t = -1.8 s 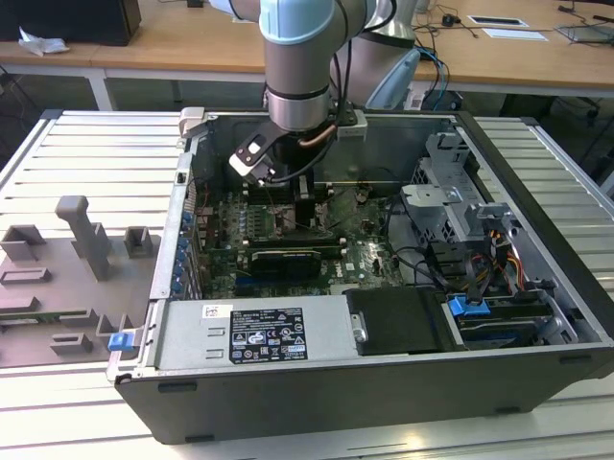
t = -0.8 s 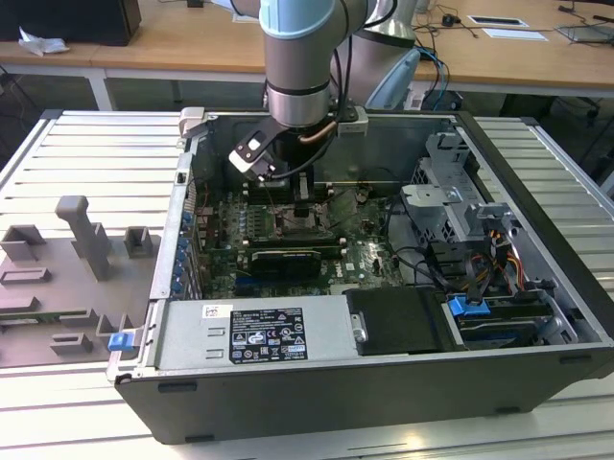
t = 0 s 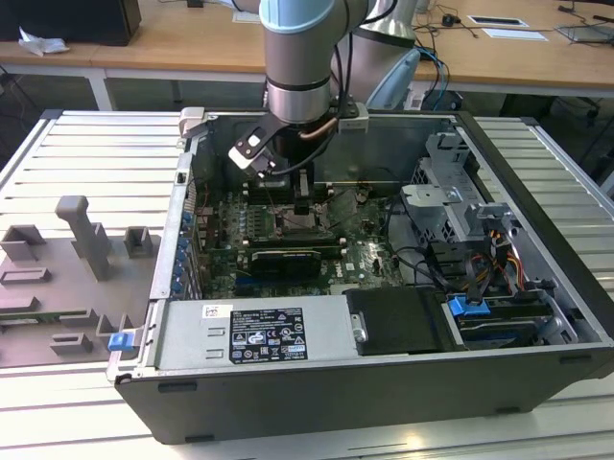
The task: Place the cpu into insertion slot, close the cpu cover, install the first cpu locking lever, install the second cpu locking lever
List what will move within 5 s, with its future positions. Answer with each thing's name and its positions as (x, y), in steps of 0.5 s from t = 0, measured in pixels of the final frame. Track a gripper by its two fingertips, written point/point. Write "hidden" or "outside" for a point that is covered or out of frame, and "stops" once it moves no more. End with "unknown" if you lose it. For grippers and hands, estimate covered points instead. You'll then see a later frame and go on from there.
gripper: (302, 215)/(302, 215) (302, 210)/(302, 210) (303, 201)/(303, 201) (308, 198)/(308, 197) (308, 197)/(308, 197) (314, 197)/(314, 197) (315, 197)/(315, 197) (315, 196)/(315, 196) (321, 191)/(321, 191) (331, 192)/(331, 191) (336, 192)/(336, 191)

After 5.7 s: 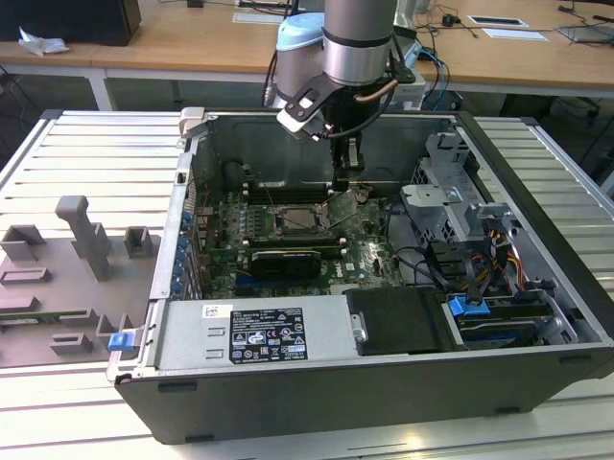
gripper: (340, 192)/(340, 191) (343, 192)/(343, 191) (349, 192)/(348, 192) (357, 194)/(357, 194) (361, 196)/(361, 196) (364, 198)/(364, 198) (366, 200)/(366, 200) (367, 203)/(367, 203) (364, 203)/(364, 203) (357, 203)/(357, 203) (352, 203)/(352, 203)

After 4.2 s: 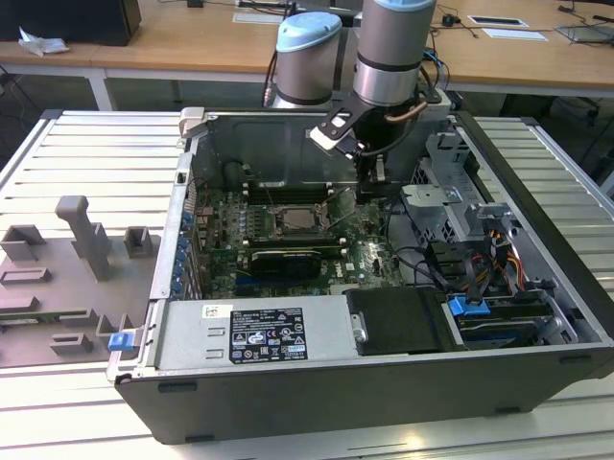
metal cpu cover: (338, 208) (336, 207) (333, 206) (331, 205) (329, 204) (328, 204) (327, 204) (326, 203) (325, 203) (323, 203) (318, 204)
gripper: (362, 203)/(362, 203) (355, 203)/(355, 203) (349, 203)/(349, 203) (348, 203)/(348, 203) (347, 203)/(347, 203) (345, 203)/(345, 203) (345, 203)/(345, 203) (343, 203)/(343, 203) (341, 203)/(340, 203) (336, 204)/(336, 203) (331, 204)/(331, 203)

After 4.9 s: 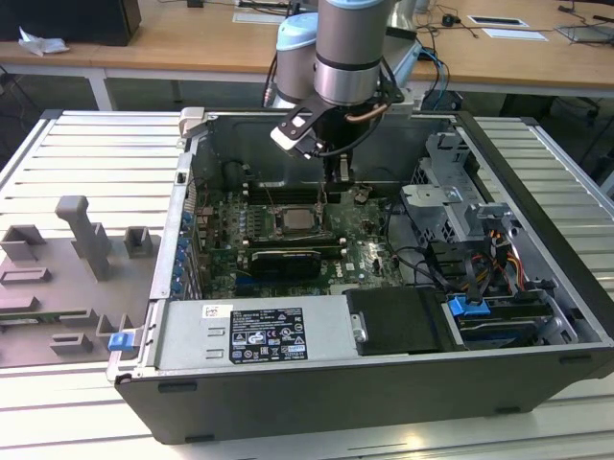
metal cpu cover: (320, 202) (309, 212) (299, 219) stops
gripper: (332, 204)/(332, 203) (326, 204)/(326, 203) (323, 204)/(323, 204) (320, 205)/(320, 204) (307, 206)/(307, 206) (302, 207)/(302, 206) (299, 207)/(299, 206) (298, 207)/(298, 206) (298, 205)/(298, 205) (299, 201)/(299, 201) (300, 183)/(300, 183)

